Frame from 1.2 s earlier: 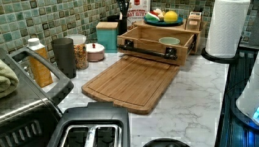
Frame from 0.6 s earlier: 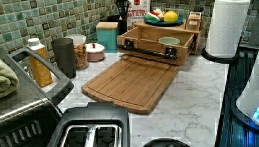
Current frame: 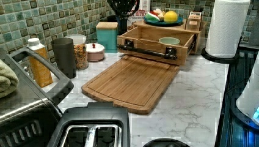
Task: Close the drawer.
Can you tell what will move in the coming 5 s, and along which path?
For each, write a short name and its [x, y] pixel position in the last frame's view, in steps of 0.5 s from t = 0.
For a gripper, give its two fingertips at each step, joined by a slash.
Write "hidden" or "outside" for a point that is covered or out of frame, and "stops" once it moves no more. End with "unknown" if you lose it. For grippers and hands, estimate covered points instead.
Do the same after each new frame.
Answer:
wooden drawer with black handle: [156, 44] [156, 44] [156, 44] [156, 44] [156, 44] [156, 44] [158, 43] [162, 40] [166, 37] stops
robot gripper: [121, 32]/[124, 31] [118, 44]/[120, 43] [119, 56]/[122, 55] [128, 64]/[131, 64] [134, 71]/[137, 70] [136, 63]/[139, 62] [141, 56]/[143, 55] [146, 52]/[149, 51] [151, 47]/[153, 46] [152, 45]/[155, 45] [152, 45]/[155, 45]

